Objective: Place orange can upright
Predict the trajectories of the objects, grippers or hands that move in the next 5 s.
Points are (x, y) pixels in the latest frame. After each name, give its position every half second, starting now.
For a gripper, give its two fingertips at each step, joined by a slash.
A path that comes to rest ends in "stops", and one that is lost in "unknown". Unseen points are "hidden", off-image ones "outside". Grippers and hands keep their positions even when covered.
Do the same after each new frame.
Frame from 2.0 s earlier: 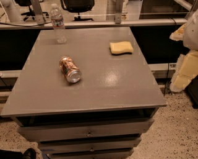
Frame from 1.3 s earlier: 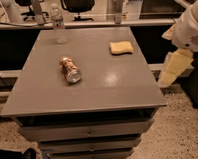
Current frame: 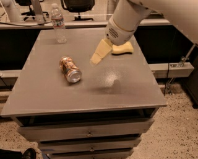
robot gripper: (93, 64)/(121, 40) (89, 63)/(120, 42) (85, 61)/(119, 44) (71, 59)/(108, 45) (58, 56)/(97, 47) (48, 60)/(89, 51) (41, 66)/(83, 55) (43, 69)/(84, 57) (46, 72)/(85, 57) (50, 74)/(83, 60) (58, 74)/(75, 64)

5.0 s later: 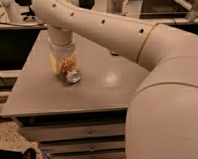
orange can: (70, 70) (70, 68) (71, 61) (72, 55) (72, 53) (72, 52) (74, 51) (72, 50) (71, 48) (71, 50) (72, 52)
robot gripper: (58, 74)/(75, 64) (59, 71)/(75, 63) (59, 62)/(76, 55) (60, 54)/(76, 47) (59, 51)/(73, 44) (60, 47)/(70, 40) (62, 43)/(68, 36) (60, 44)/(67, 36) (58, 45)/(67, 34) (59, 50)/(70, 36) (62, 51)/(72, 37)

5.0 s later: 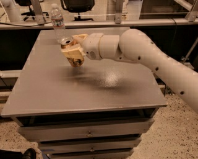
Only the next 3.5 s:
orange can: (72, 52) (73, 53) (74, 54) (75, 55) (76, 56) (77, 57) stops
robot gripper: (62, 51)/(72, 37) (63, 52)/(74, 39) (64, 53)/(76, 41) (65, 54)/(77, 42) (66, 55)/(78, 43) (70, 63)/(88, 41) (75, 71)/(98, 40) (88, 75)/(110, 41)

